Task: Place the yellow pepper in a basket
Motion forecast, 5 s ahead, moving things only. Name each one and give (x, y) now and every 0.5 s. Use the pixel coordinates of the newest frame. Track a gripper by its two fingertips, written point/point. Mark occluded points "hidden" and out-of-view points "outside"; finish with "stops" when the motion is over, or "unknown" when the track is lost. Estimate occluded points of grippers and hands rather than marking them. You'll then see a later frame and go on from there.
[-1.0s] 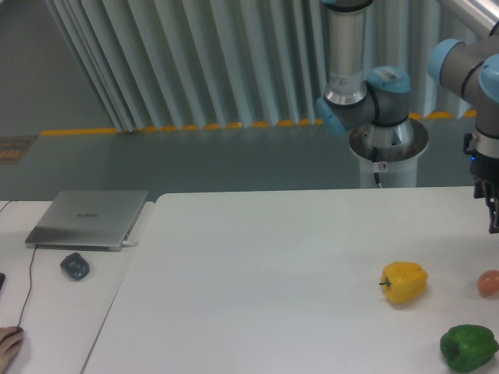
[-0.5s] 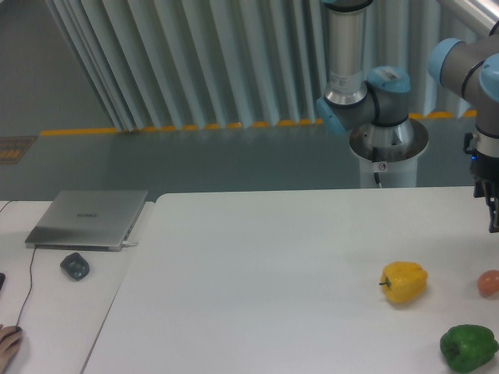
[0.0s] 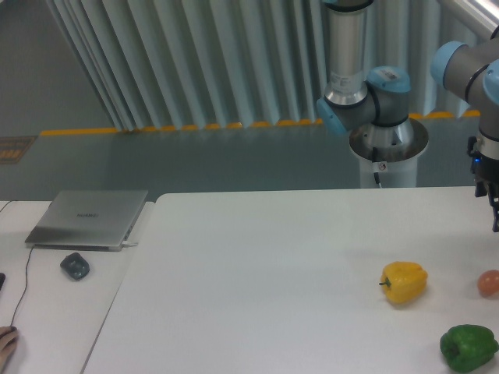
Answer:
yellow bell pepper: (404, 282) (404, 282) (404, 282) (404, 282) (403, 281) (401, 279) (402, 278) (430, 261) (462, 241) hidden hidden
gripper: (497, 230)/(482, 198) (486, 231)/(462, 201) (440, 243)/(411, 215) (416, 270)/(388, 242) (413, 280)/(386, 252) (408, 287)/(382, 258) (403, 290)/(386, 271) (410, 273)/(400, 263) outside/(487, 231) outside outside

